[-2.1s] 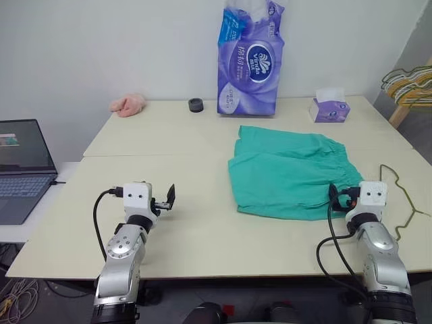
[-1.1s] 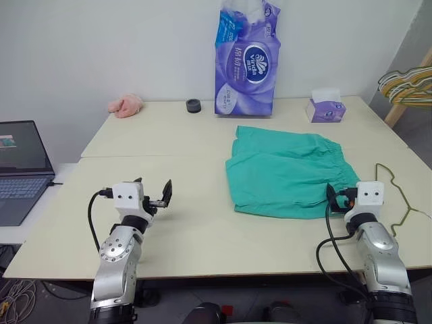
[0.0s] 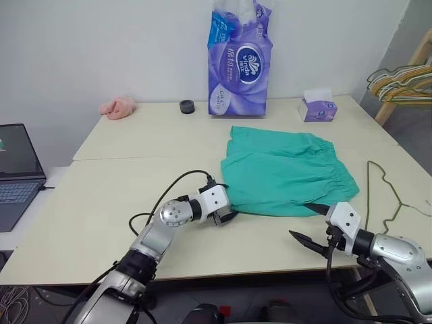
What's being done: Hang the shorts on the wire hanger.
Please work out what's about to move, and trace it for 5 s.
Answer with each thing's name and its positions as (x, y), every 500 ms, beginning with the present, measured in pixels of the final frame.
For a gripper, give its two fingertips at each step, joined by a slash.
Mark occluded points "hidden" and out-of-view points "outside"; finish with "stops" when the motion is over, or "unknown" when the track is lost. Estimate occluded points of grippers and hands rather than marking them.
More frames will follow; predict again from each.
teal shorts: (285, 172) (282, 169) (278, 166) (269, 167) (258, 171) (247, 162) (230, 142) (223, 162) (233, 200) (239, 212) (240, 219)
green wire hanger: (387, 199) (383, 197) (377, 194) (371, 192) (365, 190) (363, 189) (356, 185) (347, 182) (355, 187) (362, 190) (360, 190)
left gripper: (229, 186)/(240, 211) (235, 180)/(243, 197) (240, 176)/(243, 182) (229, 184)/(231, 188) (211, 200)/(213, 204) (199, 151)/(200, 154) (181, 137)/(182, 141) (177, 197)/(178, 200) (169, 262)/(170, 265) (182, 267)/(181, 281) (203, 248)/(202, 279)
right gripper: (288, 230)/(302, 205) (310, 219)/(321, 193) (336, 207)/(341, 180) (328, 197)/(328, 180) (315, 188)/(315, 186) (288, 135)/(288, 132) (274, 123)/(274, 119) (277, 169)/(277, 166) (295, 216)/(295, 213) (315, 239)/(308, 224) (337, 240)/(326, 212)

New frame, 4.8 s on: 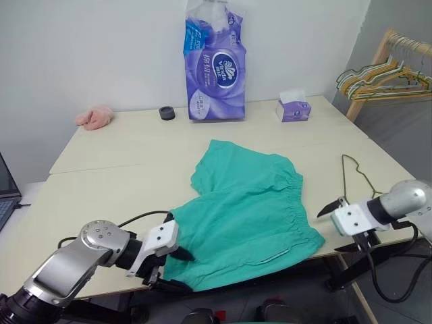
teal shorts: (242, 218) (238, 219) (234, 221) (232, 223) (231, 224) stops
green wire hanger: (362, 190) (357, 189) (353, 188) (351, 189) (348, 170) (309, 157) (251, 169) (238, 175) (234, 177) (236, 176) (246, 190)
left gripper: (195, 260)/(193, 291) (215, 231)/(216, 261) (236, 203)/(239, 232) (242, 190)/(247, 219) (220, 163)/(232, 189) (194, 145)/(208, 166) (192, 167)/(199, 188) (199, 190)/(203, 211) (204, 206)/(204, 209) (206, 205)/(206, 208) (207, 211)/(207, 215)
right gripper: (334, 249)/(317, 217) (342, 227)/(340, 206) (350, 205)/(364, 195) (358, 195)/(368, 192) (361, 168)/(365, 166) (324, 150)/(326, 148) (267, 161)/(267, 158) (254, 162)/(254, 159) (250, 163)/(250, 159) (259, 190)/(259, 167) (276, 213)/(277, 187)

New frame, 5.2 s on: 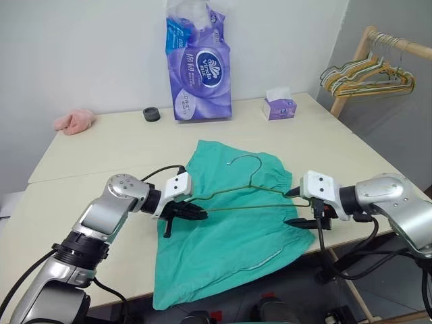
teal shorts: (229, 225) (230, 224) (232, 224) (233, 224) (233, 224) (232, 224) (230, 223) (227, 224) (227, 224) (227, 222) (223, 213)
green wire hanger: (250, 195) (251, 200) (264, 196) (316, 194) (334, 210) (336, 208) (326, 196) (308, 200) (311, 188) (301, 193) (281, 160)
left gripper: (207, 213)/(208, 217) (210, 212)/(211, 219) (214, 190)/(218, 207) (199, 186)/(203, 202) (205, 190)/(208, 208) (207, 188)/(209, 207) (204, 181)/(208, 199) (204, 177)/(208, 194) (205, 176)/(210, 193) (206, 170)/(211, 188) (201, 149)/(212, 171)
right gripper: (283, 222)/(283, 195) (281, 218)/(281, 213) (292, 225)/(293, 222) (329, 233)/(330, 230) (348, 255)/(349, 252) (351, 254)/(353, 251) (349, 238)/(350, 235) (340, 234)/(340, 231) (332, 225)/(333, 222) (318, 231)/(319, 228) (294, 198)/(294, 195)

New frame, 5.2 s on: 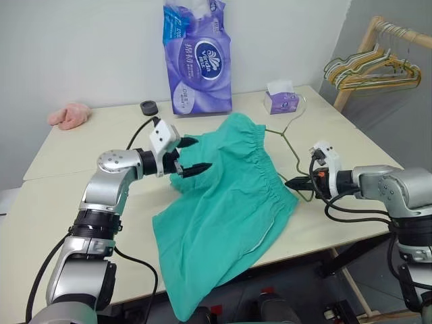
teal shorts: (221, 210) (214, 219) (210, 223) (208, 224) (207, 225) (206, 225) (205, 226) (205, 226) (205, 227) (205, 227) (218, 223)
green wire hanger: (273, 146) (249, 170) (237, 181) (232, 182) (230, 181) (228, 179) (227, 178) (225, 178) (218, 184) (217, 190) (222, 187)
left gripper: (199, 140)/(213, 164) (209, 138)/(214, 167) (211, 157)/(209, 187) (209, 171)/(206, 195) (208, 180)/(207, 194) (207, 188)/(208, 193) (205, 187)/(207, 192) (204, 187)/(206, 192) (196, 191)/(197, 196) (190, 193)/(191, 198) (196, 185)/(196, 190)
right gripper: (284, 185)/(285, 182) (277, 198)/(278, 195) (273, 203)/(273, 200) (273, 202)/(275, 195) (282, 200)/(284, 184) (290, 198)/(294, 173) (274, 211)/(288, 192) (269, 209)/(276, 203) (274, 204)/(276, 202) (279, 205)/(281, 202) (265, 198)/(266, 194)

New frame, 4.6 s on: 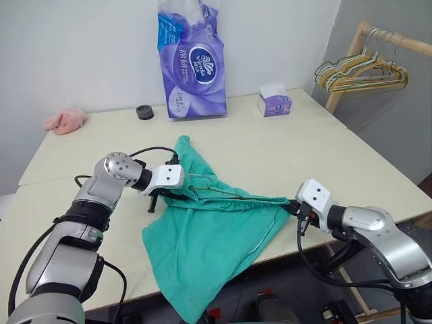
teal shorts: (205, 227) (222, 222) (229, 220) (230, 220) (230, 220) (230, 220) (231, 221) (231, 221) (233, 222) (236, 223) (237, 223)
green wire hanger: (217, 191) (224, 187) (227, 187) (229, 188) (230, 189) (230, 188) (230, 187) (230, 185) (232, 183) (236, 184) (239, 185)
left gripper: (189, 194)/(190, 198) (197, 183)/(197, 188) (201, 188)/(201, 193) (202, 190)/(202, 194) (204, 192)/(204, 197) (199, 189)/(200, 197) (191, 184)/(194, 197) (184, 179)/(189, 197) (187, 174)/(189, 184) (189, 170)/(188, 176) (191, 173)/(190, 179)
right gripper: (280, 206)/(282, 202) (262, 196)/(263, 192) (272, 203)/(275, 181) (270, 206)/(273, 189) (268, 204)/(269, 197) (269, 204)/(270, 200) (272, 205)/(273, 201) (275, 206)/(276, 202) (277, 207)/(277, 204) (281, 211)/(282, 208) (282, 214)/(282, 210)

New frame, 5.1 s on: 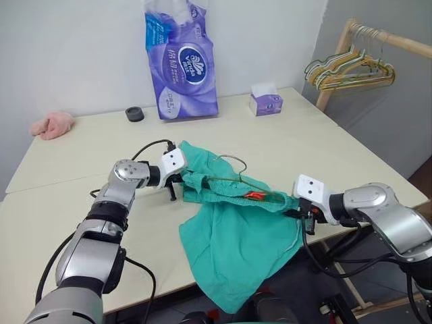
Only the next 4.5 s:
teal shorts: (237, 223) (243, 217) (298, 208) (384, 191) (403, 204) (406, 221) (410, 239) (414, 257) (387, 257) (419, 254)
green wire hanger: (239, 186) (258, 162) (339, 153) hidden hidden hidden hidden hidden hidden hidden
left gripper: (192, 174)/(191, 180) (182, 151)/(190, 164) (248, 175)/(253, 194) (299, 170)/(304, 194) (335, 152)/(338, 180) (363, 143)/(365, 175) (374, 138)/(379, 169) (385, 132)/(393, 163) (246, 139)/(264, 153) (137, 153)/(163, 154)
right gripper: (281, 214)/(282, 211) (286, 209)/(287, 207) (342, 211)/(343, 209) outside outside outside outside outside outside (288, 141)/(317, 127)

